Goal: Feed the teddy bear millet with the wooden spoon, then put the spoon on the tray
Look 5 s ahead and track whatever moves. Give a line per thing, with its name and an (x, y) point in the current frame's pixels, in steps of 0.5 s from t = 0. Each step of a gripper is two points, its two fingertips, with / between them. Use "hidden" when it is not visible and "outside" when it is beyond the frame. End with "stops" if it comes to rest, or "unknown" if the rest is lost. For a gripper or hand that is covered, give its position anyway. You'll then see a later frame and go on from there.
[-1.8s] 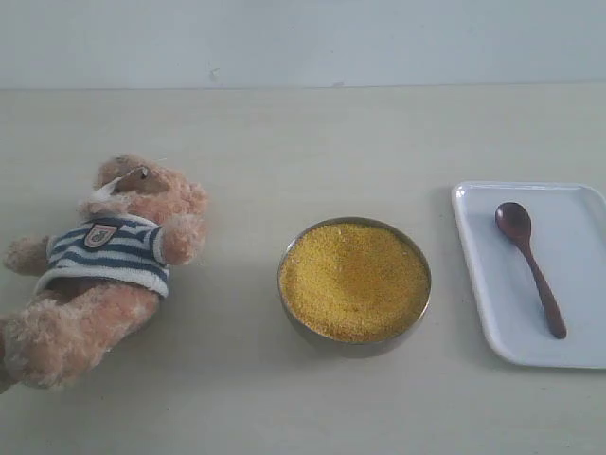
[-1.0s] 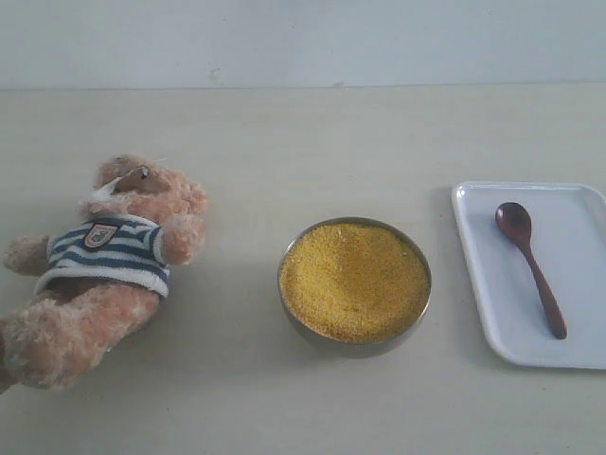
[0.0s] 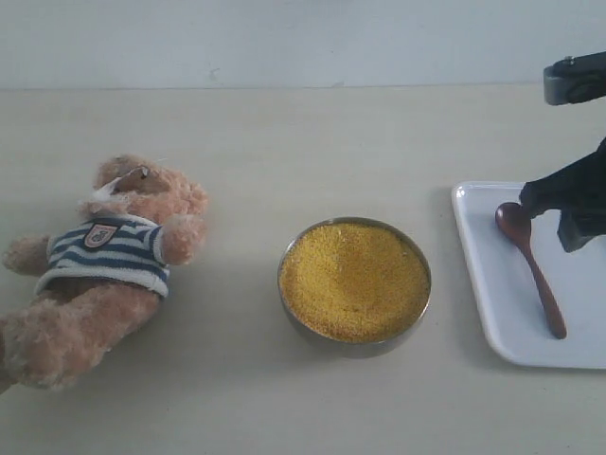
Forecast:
wooden spoon: (531, 265) (531, 265) (531, 265) (531, 265) (533, 266) (543, 259) (544, 212) (499, 181) (469, 200) (460, 208) (437, 212)
robot's right gripper: (567, 244)/outside (550, 282)/outside (532, 309)/(588, 299) (535, 315)/(590, 308) (533, 317)/(587, 311) (553, 322)/(568, 320) (568, 267)/(583, 262) (562, 220)/(573, 206) (517, 237)/(524, 221) (514, 237)/(520, 221) (495, 232)/(497, 215)

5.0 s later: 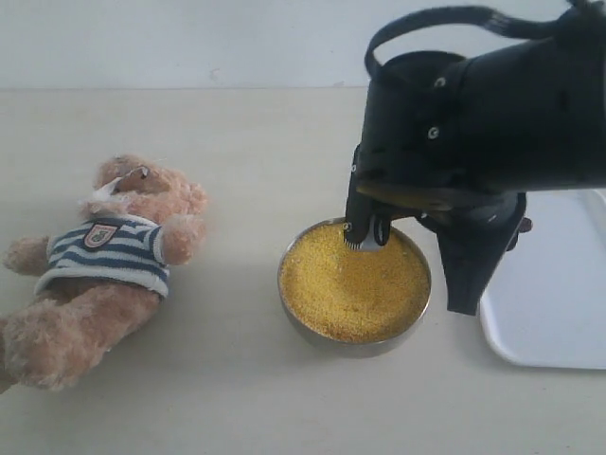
wooden spoon: (437, 212) (418, 237) (417, 257) (417, 271) (417, 276) (414, 272) (414, 280) (419, 285) (422, 289) stops
robot's left gripper: outside outside outside outside outside outside outside outside outside outside/(65, 158) (50, 266)/(129, 248)
robot's right gripper: (495, 232)/(497, 215) (476, 249)/(476, 233) (474, 264)/(473, 247) (473, 295)/(471, 278) (473, 299)/(472, 282) (472, 297)/(472, 279) (472, 305)/(473, 288) (471, 305)/(473, 287) (484, 315)/(486, 297) stops

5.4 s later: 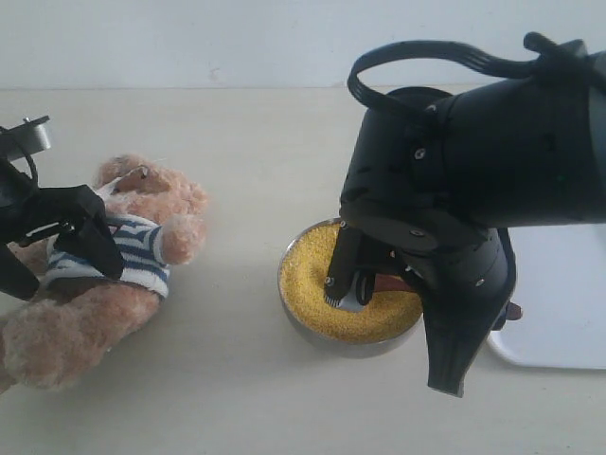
wooden spoon: (422, 289) (422, 289) (422, 289) (422, 289) (422, 289) (423, 281) (425, 248) (426, 227) (424, 215) (419, 210) (414, 202)
teddy bear in striped sweater: (99, 270) (105, 273) (110, 275) (112, 270) (112, 260) (108, 251) (98, 249) stops
robot's left gripper: (37, 296)/(123, 276) (67, 323)/(150, 300) (76, 336)/(163, 318) (95, 330)/(147, 318) (103, 326)/(151, 318) (72, 291)/(114, 298) (62, 291)/(105, 300) stops
robot's right gripper: (483, 319)/(486, 301) (483, 319)/(486, 301) (483, 319)/(486, 301) (483, 319)/(486, 301) (483, 319)/(486, 301) (483, 317)/(486, 300) (489, 270)/(492, 252) (491, 248)/(493, 230) (493, 227)/(494, 210) (485, 223)/(485, 205) (483, 215)/(483, 198)

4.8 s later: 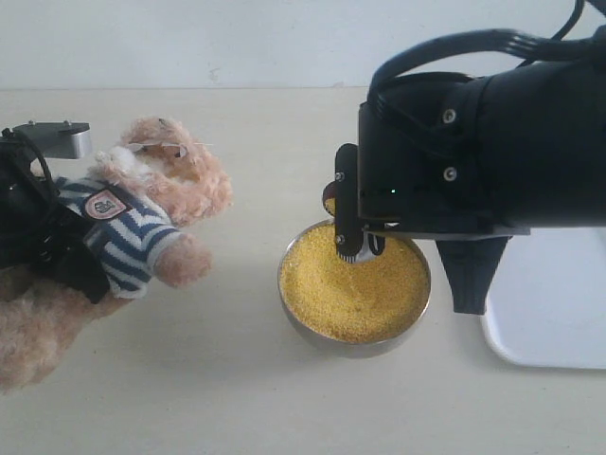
wooden spoon: (414, 206) (413, 197) (413, 211) (415, 241) (398, 243) (394, 237) (400, 229) (406, 221) (379, 202) (351, 188) (335, 191)
teddy bear in striped sweater: (98, 249) (98, 249) (98, 252) (100, 257) (104, 265) (112, 268) (122, 267) (132, 265) (136, 265) stops
robot's left gripper: (62, 291)/(105, 299) (62, 291)/(105, 299) (62, 291)/(105, 299) (60, 296)/(103, 305) (67, 304)/(110, 318) (69, 305)/(113, 318) (83, 290)/(126, 303) (95, 296)/(137, 314) (103, 295)/(145, 314) (105, 296)/(147, 314) (110, 296)/(151, 313)
robot's right gripper: (483, 217)/(483, 199) (483, 219)/(483, 202) (483, 206)/(483, 188) (482, 267)/(483, 249) (482, 272)/(482, 254) (448, 268)/(450, 250) (474, 254)/(477, 238) (474, 252)/(478, 235) (437, 216)/(443, 199) (404, 214)/(410, 199) (393, 226)/(399, 211)

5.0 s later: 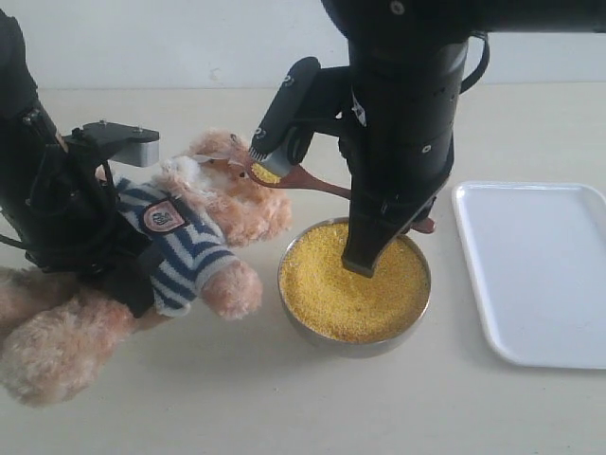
wooden spoon: (335, 191) (308, 171) (298, 169) (299, 174) (297, 163) (296, 152) (296, 149) (298, 143) (300, 134) (294, 127) (295, 124)
teddy bear in striped sweater: (140, 264) (143, 263) (144, 263) (145, 263) (148, 263) (151, 263) (151, 264) (151, 264) (152, 259) (157, 234) (155, 235)
robot's left gripper: (110, 296)/(151, 313) (116, 294)/(157, 311) (117, 294)/(158, 311) (121, 294)/(161, 312) (127, 295)/(167, 312) (127, 295)/(167, 312) (127, 295)/(166, 312) (127, 295)/(166, 312) (127, 295)/(166, 312) (135, 271)/(174, 287) (130, 271)/(169, 287)
robot's right gripper: (393, 226)/(399, 211) (379, 225)/(385, 210) (354, 220)/(360, 205) (362, 210)/(369, 195) (352, 190)/(357, 174) (354, 182)/(359, 166) (355, 180)/(359, 164) (357, 172)/(362, 156) (361, 160)/(365, 143) (356, 149)/(358, 132) (353, 124)/(354, 107)

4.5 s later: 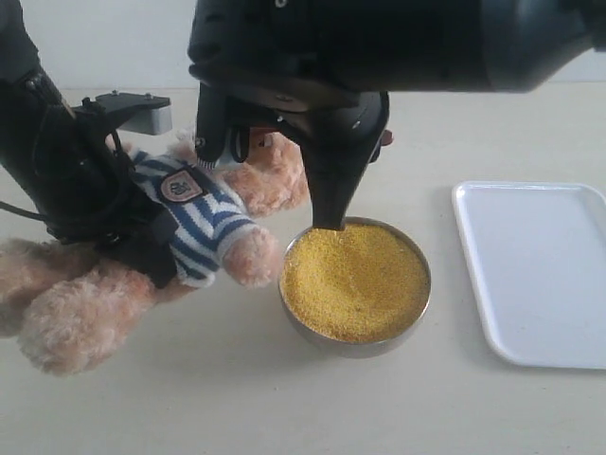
wooden spoon: (294, 127) (295, 124) (297, 121) (298, 118) (308, 135) (309, 131) (308, 130) (308, 127) (308, 124) (341, 147) (383, 177)
teddy bear in striped sweater: (157, 234) (155, 235) (153, 236) (151, 237) (149, 235) (149, 235) (149, 235) (149, 235) (149, 235) (144, 235) (137, 234)
robot's left gripper: (135, 271)/(174, 287) (130, 271)/(169, 287) (130, 272)/(169, 288) (129, 270)/(168, 287) (127, 268)/(166, 285) (126, 268)/(165, 285) (126, 268)/(164, 285) (126, 268)/(164, 285) (126, 268)/(164, 285) (123, 267)/(161, 284) (113, 264)/(152, 282)
robot's right gripper: (356, 149)/(358, 132) (353, 124)/(354, 107) (367, 117)/(367, 100) (361, 111)/(360, 93) (372, 110)/(370, 92) (370, 99)/(368, 81) (359, 99)/(356, 81) (355, 102)/(352, 84) (355, 81)/(352, 62) (417, 142)/(421, 125) (445, 212)/(452, 195)

